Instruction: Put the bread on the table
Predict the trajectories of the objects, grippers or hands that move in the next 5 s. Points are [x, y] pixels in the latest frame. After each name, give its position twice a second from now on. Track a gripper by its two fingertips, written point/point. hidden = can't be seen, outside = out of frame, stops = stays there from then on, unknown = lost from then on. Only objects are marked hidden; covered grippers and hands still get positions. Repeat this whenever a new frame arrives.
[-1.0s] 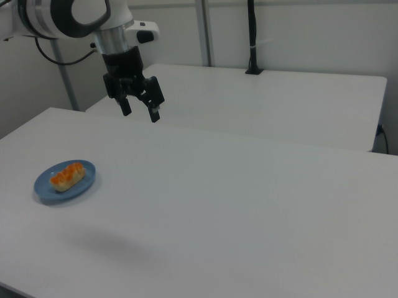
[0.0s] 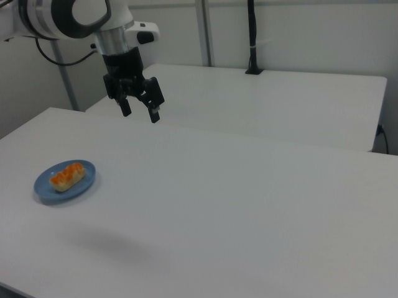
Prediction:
orange-topped bread roll: [67, 177] [67, 177] [67, 177] [67, 177] [67, 177] [67, 177] [69, 175] [81, 173] [123, 175] [164, 178] [169, 189]
gripper: [155, 121]/[129, 116] [151, 124]/[124, 120] [116, 120]/[89, 118] [74, 142]/[50, 140] [73, 164]/[52, 160] [76, 174]/[58, 167] [69, 177]/[60, 174] [78, 166]/[76, 165] [141, 159]/[138, 158] [165, 177]/[162, 177] [173, 191]/[165, 189]

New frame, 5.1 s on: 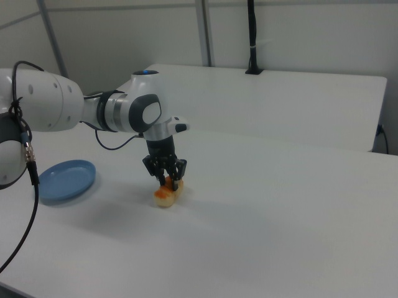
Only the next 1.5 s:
gripper: [175, 190]/[165, 189] [186, 162]/[161, 159] [167, 127]/[142, 120] [158, 122]/[131, 115]

